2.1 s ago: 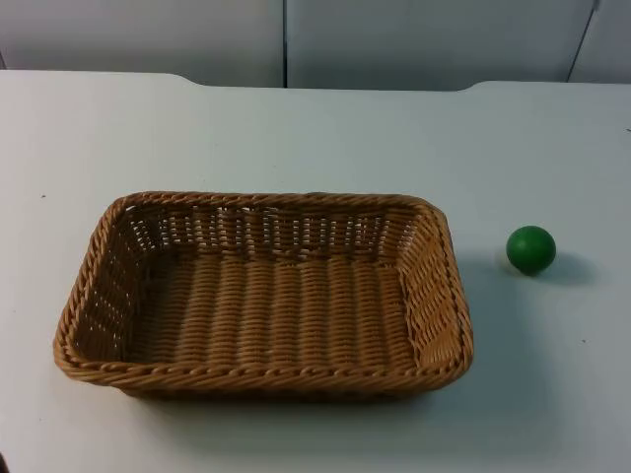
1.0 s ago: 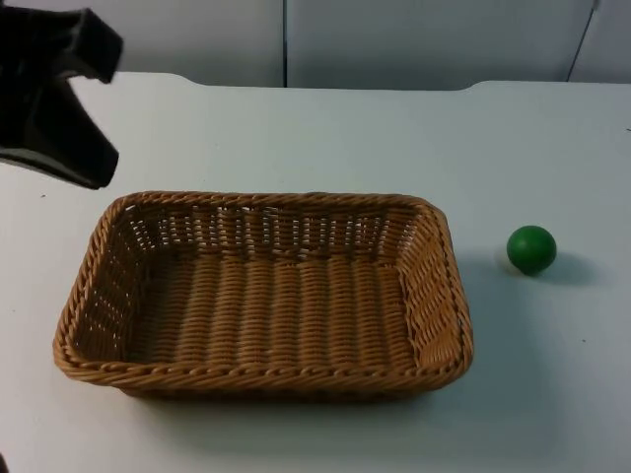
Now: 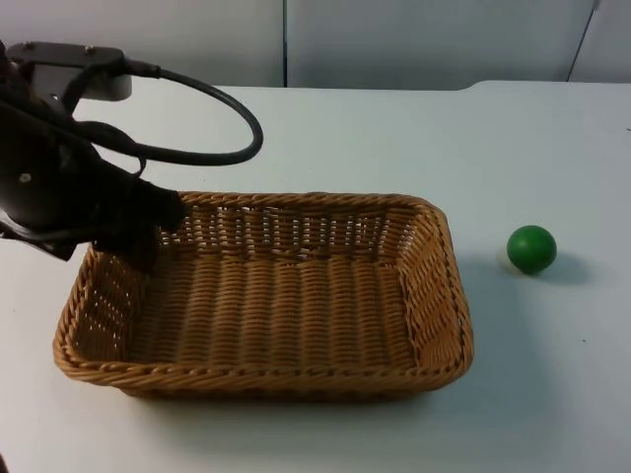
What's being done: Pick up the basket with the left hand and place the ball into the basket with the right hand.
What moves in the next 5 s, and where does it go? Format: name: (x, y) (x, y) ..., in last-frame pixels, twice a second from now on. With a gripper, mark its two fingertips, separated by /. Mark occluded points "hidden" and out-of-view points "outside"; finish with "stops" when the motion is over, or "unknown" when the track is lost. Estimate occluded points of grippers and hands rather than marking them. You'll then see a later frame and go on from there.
brown wicker basket: (263, 294) (263, 294) (272, 254) (280, 215) (284, 191) (283, 186) stops
left gripper: (67, 257)/(146, 270) (45, 277)/(118, 284) (67, 243)/(122, 244) (88, 209)/(127, 205) (89, 184)/(123, 177) (83, 177)/(119, 169) stops

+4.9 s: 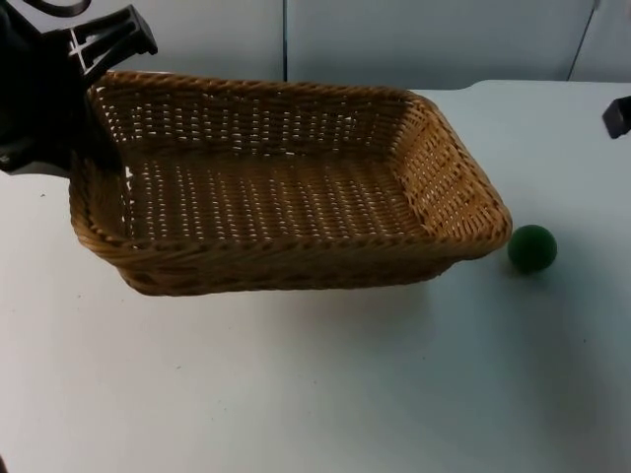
brown wicker basket: (283, 185) (283, 185) (283, 185) (283, 185) (283, 185) (283, 185) (283, 184) (285, 177) (308, 163) (336, 147) (341, 141)
green ball: (531, 249) (531, 249) (531, 249) (531, 249) (531, 249) (543, 51) (418, 17) (318, 96) (311, 116) (325, 115) (392, 141)
left gripper: (83, 177)/(119, 169) (83, 177)/(119, 169) (83, 177)/(119, 169) (83, 177)/(119, 169) (83, 177)/(119, 169) (83, 177)/(119, 169) (84, 177)/(120, 169) (85, 171)/(122, 162) (102, 158)/(139, 148) (121, 144)/(160, 131) (123, 140)/(162, 127)
right gripper: (611, 135)/(629, 148) (563, 172)/(629, 185) (535, 199)/(604, 210) (507, 225)/(578, 236) (515, 242)/(559, 261) (512, 62)/(559, 61) (391, 23)/(438, 28) (283, 106)/(318, 113) (273, 130)/(306, 140) (286, 133)/(320, 145) outside

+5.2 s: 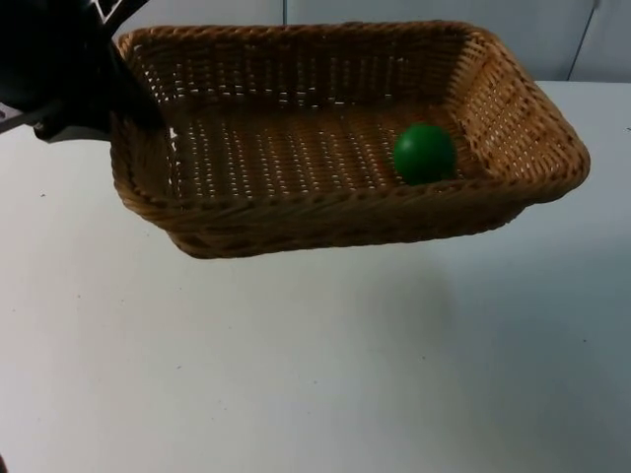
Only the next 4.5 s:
brown wicker basket: (341, 139) (339, 135) (300, 246) (265, 240) (262, 259) stops
green ball: (424, 155) (495, 166) (432, 310) (396, 284) (391, 288) stops
left gripper: (121, 139)/(162, 126) (121, 137)/(162, 124) (121, 225)/(157, 219) (82, 226)/(134, 206) (47, 242)/(129, 230) outside outside outside outside outside

